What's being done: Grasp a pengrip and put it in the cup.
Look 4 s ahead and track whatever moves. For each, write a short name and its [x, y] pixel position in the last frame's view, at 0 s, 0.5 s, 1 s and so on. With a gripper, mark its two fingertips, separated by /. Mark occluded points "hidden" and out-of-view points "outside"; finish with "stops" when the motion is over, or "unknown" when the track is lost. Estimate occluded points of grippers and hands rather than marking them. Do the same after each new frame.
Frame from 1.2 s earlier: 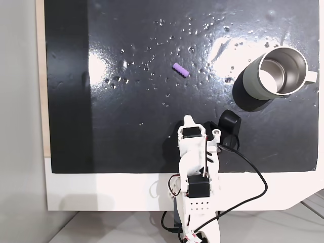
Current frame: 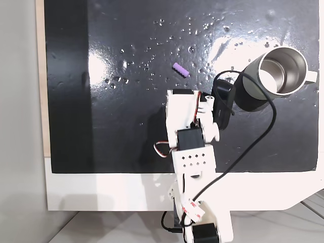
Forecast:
purple pen grip: [181, 70] hidden hidden hidden hidden hidden hidden [280, 76] [285, 72]
gripper: [177, 91]/[177, 91] [173, 83]/[175, 80] [175, 78]/[182, 64] [181, 76]/[189, 60] [182, 75]/[183, 75] [193, 73]/[194, 72] [244, 77]/[244, 77] [291, 77]/[291, 77] [293, 77]/[301, 38]

